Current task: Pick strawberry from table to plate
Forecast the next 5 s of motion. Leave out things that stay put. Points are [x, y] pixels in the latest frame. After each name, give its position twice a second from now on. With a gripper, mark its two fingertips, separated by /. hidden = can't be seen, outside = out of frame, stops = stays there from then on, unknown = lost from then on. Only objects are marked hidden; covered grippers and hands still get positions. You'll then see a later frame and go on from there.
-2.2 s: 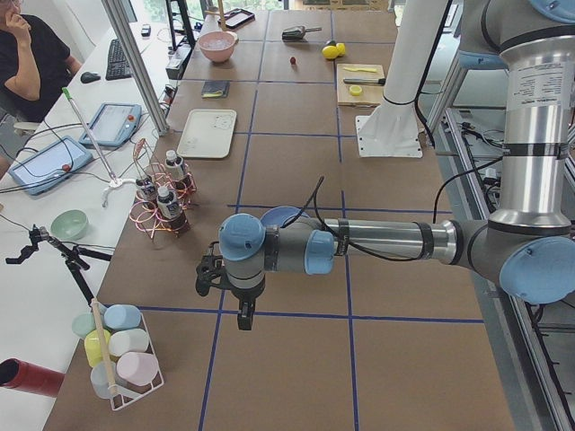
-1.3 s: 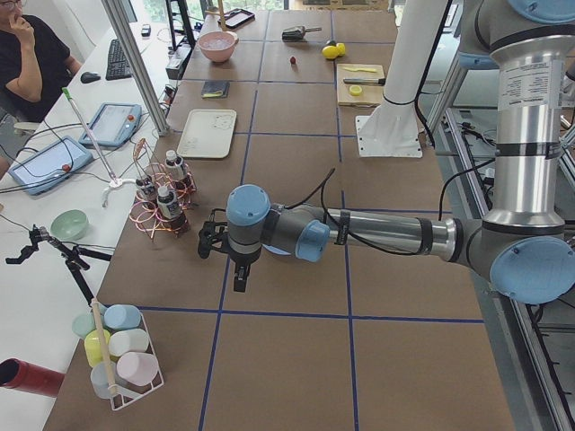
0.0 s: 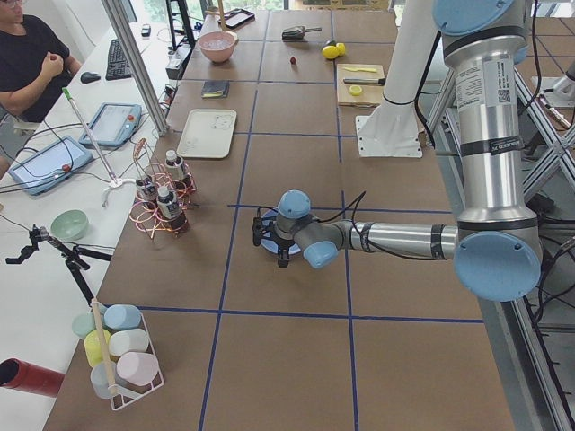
blue plate: [286, 231] [286, 231] [286, 231] [286, 231] [286, 231] [276, 201] [266, 168] [255, 135] [270, 133] [285, 132] [291, 131]
left gripper (near arm): [282, 267]/[284, 257] [284, 266]/[286, 255] [285, 265]/[287, 256] [286, 265]/[287, 257] [287, 264]/[287, 258] [281, 230]/[281, 225] [274, 193]/[274, 188] [268, 155]/[267, 152] [281, 151]/[280, 147] [294, 147]/[293, 144] [293, 145]/[293, 142]

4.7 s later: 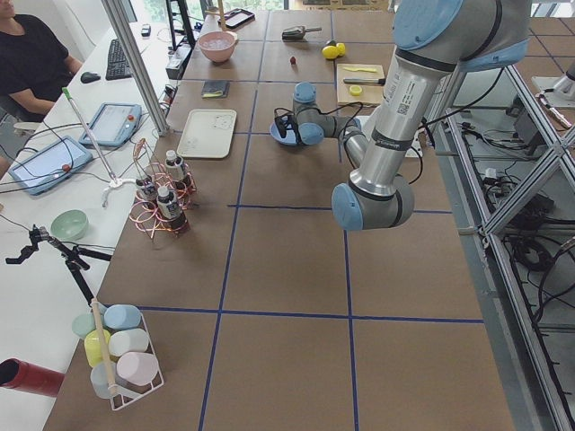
small red strawberry: [293, 60] hidden hidden hidden [293, 60] [293, 60] [293, 60] [288, 61] [280, 65] [283, 89] [286, 112]
left gripper (near arm): [299, 145]/[297, 143] [289, 145]/[290, 142] [279, 144]/[282, 140] [269, 149]/[272, 145] [262, 153]/[266, 149] [261, 154]/[265, 150] [259, 156]/[263, 151] [251, 162]/[255, 158] [237, 175]/[242, 170] [227, 204]/[232, 197] [217, 233]/[223, 224]
right gripper (far arm): outside outside [281, 37]/[281, 33] [287, 48]/[287, 44] [291, 58]/[291, 54] [292, 60]/[292, 56] [293, 62]/[293, 58] [288, 63]/[288, 60] [280, 66]/[280, 62] [283, 89]/[283, 86] [286, 113]/[286, 109]

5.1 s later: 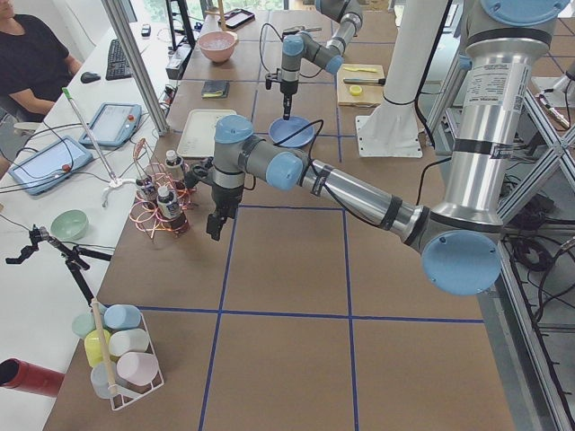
small red strawberry: [287, 118] [287, 127] [288, 132] stops
left gripper (near arm): [215, 240]/[221, 231] [214, 242]/[220, 233] [214, 244]/[220, 235] [213, 245]/[219, 236] [215, 248]/[222, 239] [218, 251]/[224, 241] [222, 254]/[227, 244] [227, 268]/[232, 258] [234, 289]/[237, 278] [240, 308]/[243, 296] [247, 316]/[250, 303]
right gripper (far arm): [287, 119]/[287, 115] [287, 128]/[287, 124] [288, 133]/[288, 129] [288, 131]/[288, 126] [278, 91]/[278, 87] [267, 51]/[267, 47] [277, 25]/[277, 21] outside outside outside outside

